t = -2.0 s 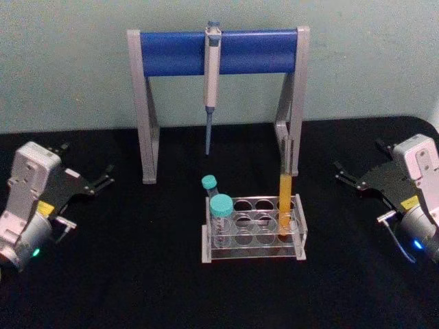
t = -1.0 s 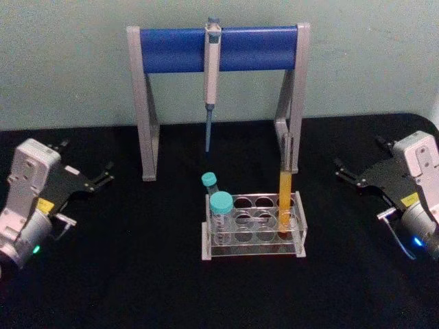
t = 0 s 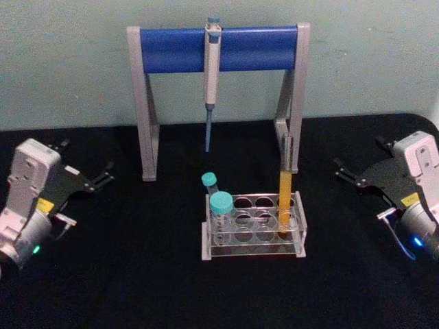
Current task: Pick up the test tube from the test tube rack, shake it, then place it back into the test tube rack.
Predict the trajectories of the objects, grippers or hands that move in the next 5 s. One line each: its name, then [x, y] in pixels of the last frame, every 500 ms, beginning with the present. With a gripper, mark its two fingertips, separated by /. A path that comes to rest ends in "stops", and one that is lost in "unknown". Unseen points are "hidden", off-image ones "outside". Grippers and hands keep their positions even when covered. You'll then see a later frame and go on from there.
test tube with orange liquid: [285, 186] [285, 186] [285, 186] [285, 186] [285, 186] [285, 186] [285, 186] [285, 185] [284, 183] [283, 181] [281, 177]
robot's right gripper: [341, 167]/[380, 145] [341, 167]/[380, 145] [328, 168]/[367, 146] [294, 176]/[331, 155] [280, 184]/[314, 165] [271, 185]/[303, 166] [267, 184]/[299, 166] [270, 182]/[295, 167] [278, 177]/[289, 171] [279, 176]/[286, 172] [274, 173]/[282, 167]

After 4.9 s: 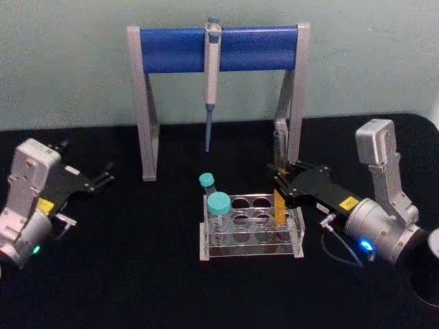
test tube with orange liquid: [280, 178] [285, 174] [285, 155] [272, 132] [264, 125] [285, 138] [261, 147] [261, 130] [278, 134] [263, 144] [263, 146]
robot's right gripper: [273, 174]/[281, 168] [278, 169]/[287, 164] [279, 150]/[287, 144] [265, 125]/[273, 119] [257, 118]/[265, 112] [278, 130]/[286, 124] [250, 142]/[258, 136] [255, 124]/[263, 119] [280, 129]/[289, 124] [265, 147]/[274, 141] [245, 133]/[253, 127]

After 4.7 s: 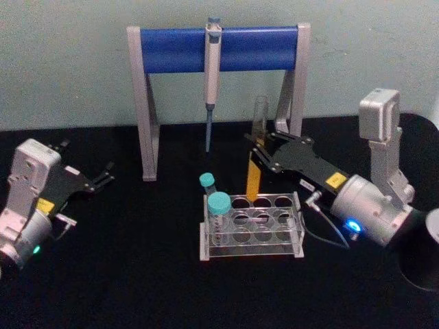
test tube with orange liquid: [257, 149] [268, 144] [280, 139] [264, 144] [258, 139] [269, 135] [275, 135] [275, 132] [278, 136] [285, 145] [292, 154]
robot's right gripper: [249, 143]/[257, 137] [253, 128]/[261, 122] [274, 131]/[282, 126] [258, 142]/[266, 136] [245, 130]/[252, 124] [266, 126]/[274, 121] [268, 127]/[276, 121] [268, 126]/[276, 121] [268, 125]/[276, 120] [275, 136]/[283, 130] [286, 151]/[295, 146]

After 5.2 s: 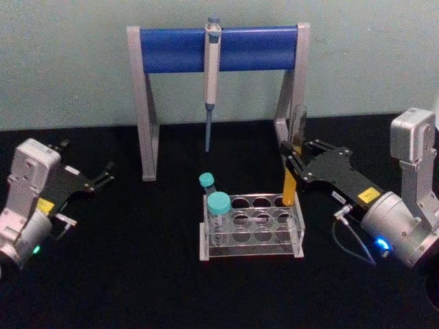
test tube with orange liquid: [294, 156] [291, 158] [289, 167] [289, 178] [287, 185] [286, 188] stops
robot's right gripper: [288, 151]/[297, 145] [285, 152]/[294, 147] [284, 159]/[292, 155] [283, 171]/[291, 166] [281, 178]/[289, 173] [280, 182]/[288, 177] [278, 182]/[290, 175] [270, 185]/[297, 170] [267, 188]/[301, 168] [283, 199]/[319, 179] [321, 202]/[362, 188]

